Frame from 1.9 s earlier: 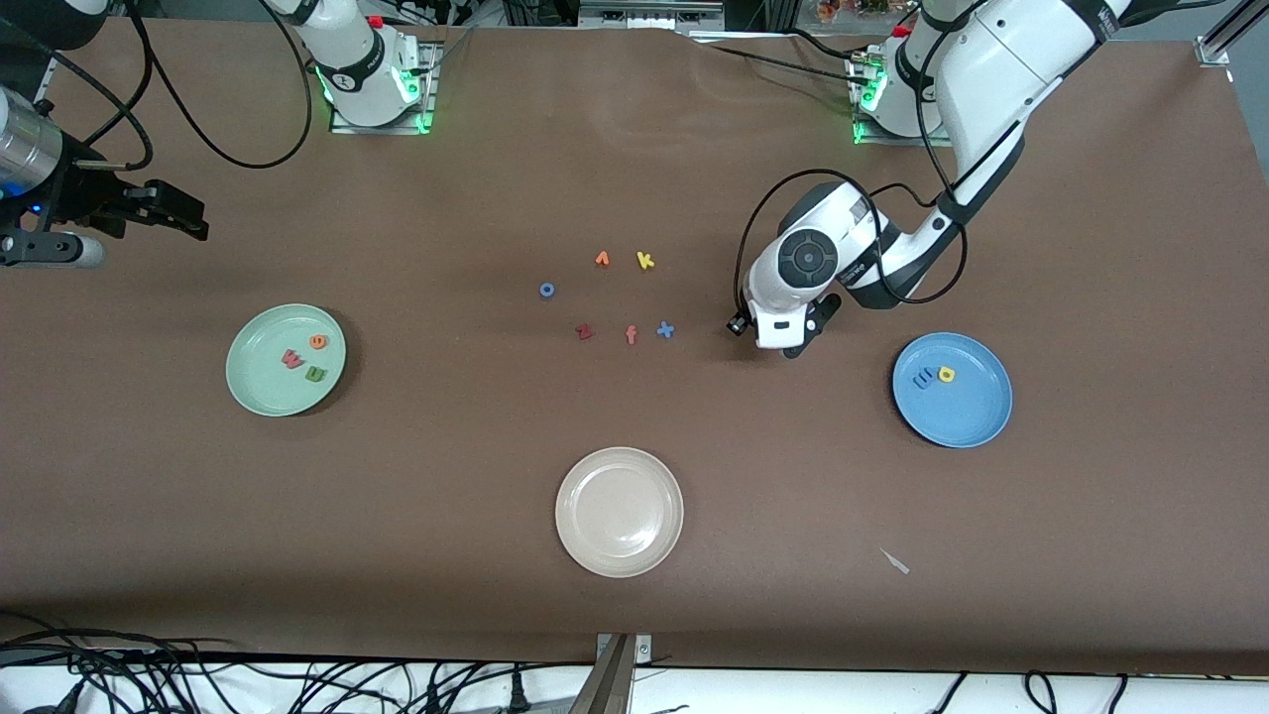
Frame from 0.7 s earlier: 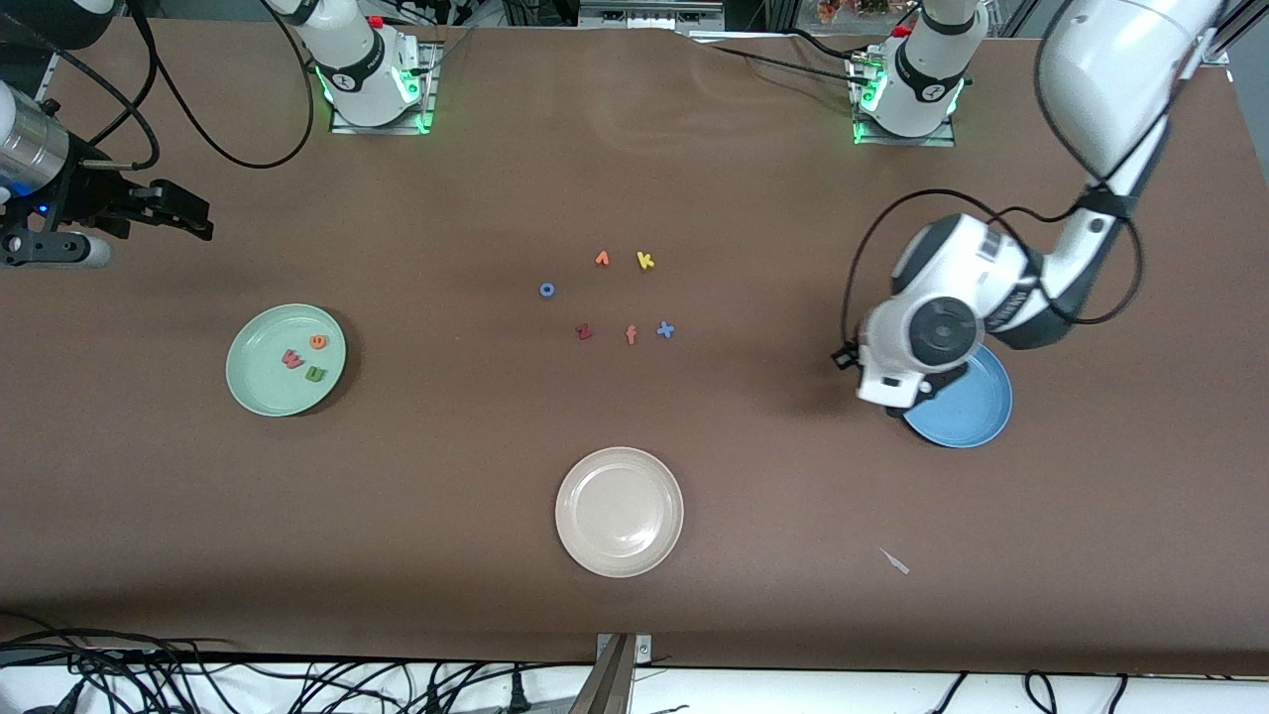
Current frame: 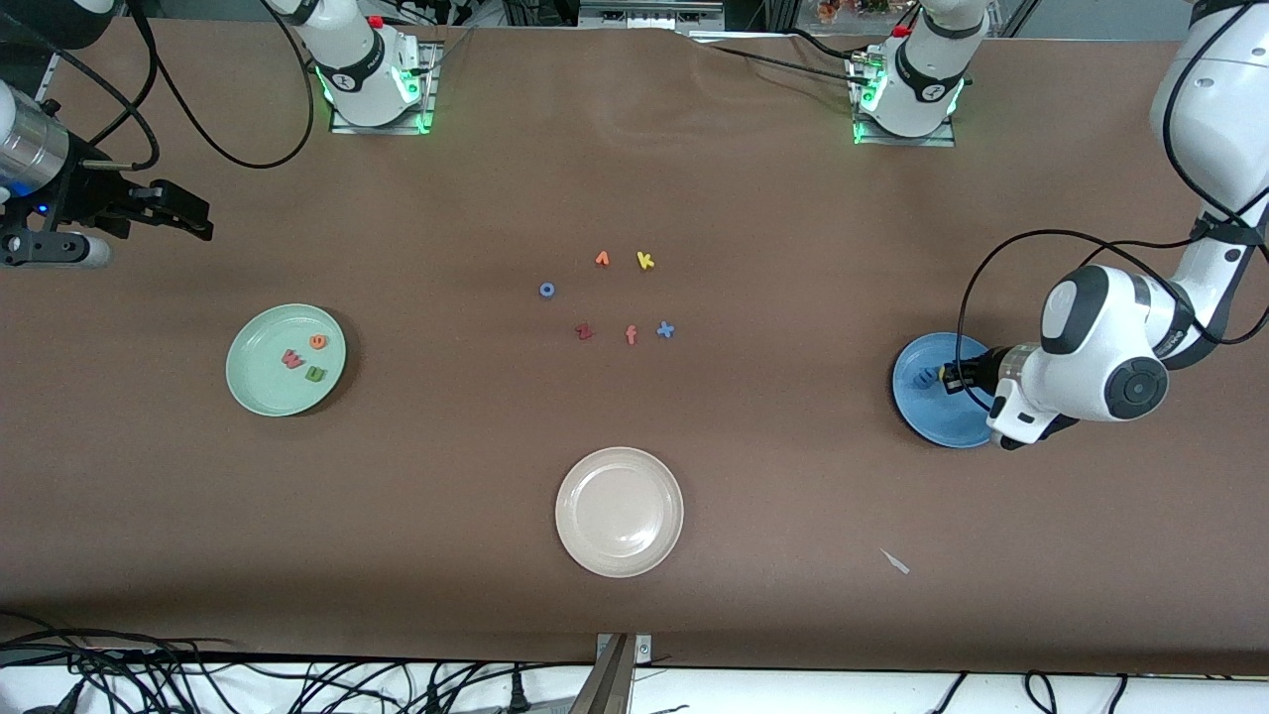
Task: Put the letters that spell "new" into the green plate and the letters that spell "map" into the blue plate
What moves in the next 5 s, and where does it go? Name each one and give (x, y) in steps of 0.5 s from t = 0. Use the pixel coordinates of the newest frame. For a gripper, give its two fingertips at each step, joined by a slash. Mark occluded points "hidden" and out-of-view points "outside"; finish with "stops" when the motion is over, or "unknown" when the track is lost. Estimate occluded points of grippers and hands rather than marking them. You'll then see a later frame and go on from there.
robot's left gripper: (948, 367)/(953, 364) (936, 377)/(973, 363) (949, 347)/(1010, 333) (960, 320)/(1028, 310) (986, 295)/(1061, 292) (1031, 281)/(1108, 280) (1035, 262)/(1111, 259) (1038, 250)/(1114, 247) stops
robot's right gripper: (132, 232)/(208, 234) (151, 230)/(226, 235) stops

